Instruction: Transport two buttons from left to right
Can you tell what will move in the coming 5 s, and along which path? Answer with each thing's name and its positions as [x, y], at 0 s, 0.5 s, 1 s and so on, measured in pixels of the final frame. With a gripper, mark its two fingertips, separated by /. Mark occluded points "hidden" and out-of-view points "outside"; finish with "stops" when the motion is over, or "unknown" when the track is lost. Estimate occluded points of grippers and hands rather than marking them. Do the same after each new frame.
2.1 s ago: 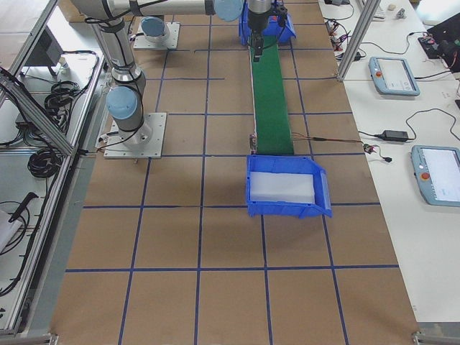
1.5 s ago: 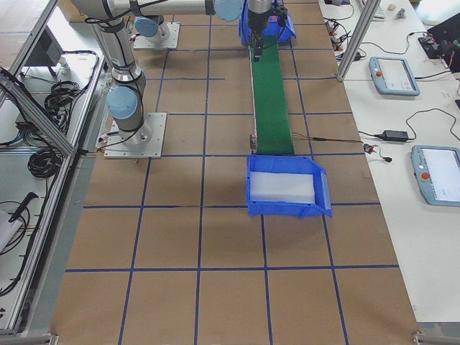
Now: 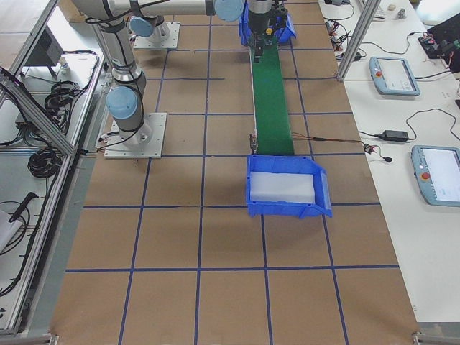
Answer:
yellow push button: [269, 36] [269, 38] [269, 40] [270, 42] [270, 44] [270, 46] [270, 48] [270, 49] [270, 51] stops

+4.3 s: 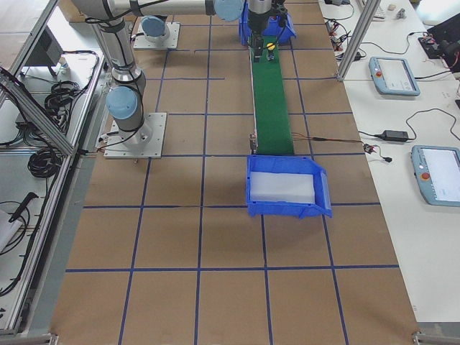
left gripper: [257, 61]/[257, 55] [258, 62]/[258, 55] [258, 63]/[259, 56] [262, 68]/[262, 60] [267, 77]/[268, 69] [274, 87]/[266, 79] [282, 97]/[262, 90] [284, 99]/[262, 95] [285, 100]/[262, 98] stops

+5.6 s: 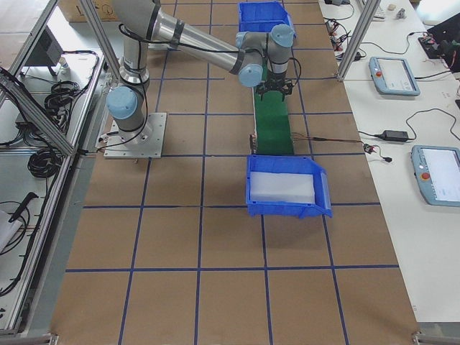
left gripper: [283, 101]/[262, 100] [283, 101]/[262, 100] [283, 101]/[262, 100] [284, 100]/[262, 100] [284, 101]/[263, 100] [285, 103]/[263, 102] [285, 106]/[263, 106] [285, 109]/[264, 109] stops

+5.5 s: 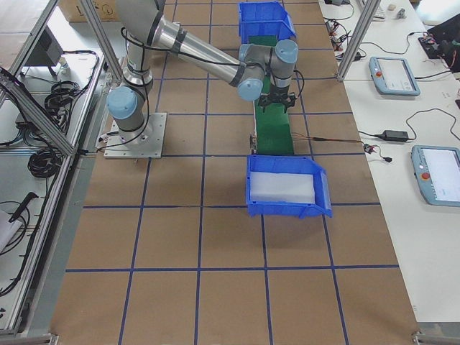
left gripper: [285, 112]/[264, 111] [286, 112]/[264, 111] [286, 112]/[264, 111] [286, 112]/[265, 111] [287, 112]/[266, 111] [288, 109]/[267, 109] [288, 108]/[267, 108] [288, 108]/[267, 109] [287, 109]/[267, 110] [286, 111]/[268, 111] [285, 111]/[274, 112]

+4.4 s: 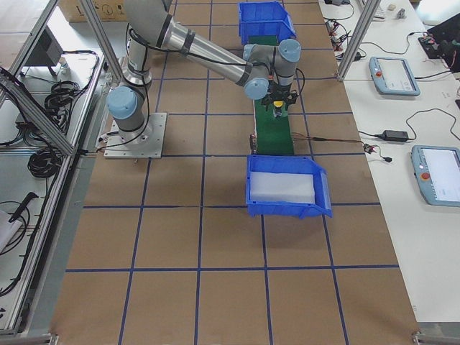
yellow push button: [277, 109] [279, 110] [284, 110] [289, 137] [282, 171] [282, 194] stops
red push button: hidden hidden [271, 85] [271, 87] [271, 89] [271, 91] [272, 93] [272, 95] [272, 97] [272, 100] [272, 102]
left gripper: [287, 110]/[267, 111] [285, 112]/[273, 112] [289, 112]/[278, 112] [294, 138]/[283, 138] [288, 173]/[277, 173] [287, 195]/[276, 195] [294, 179]/[272, 181] [295, 158]/[270, 158] [293, 133]/[269, 133] [291, 114]/[269, 112] [290, 114]/[268, 113]

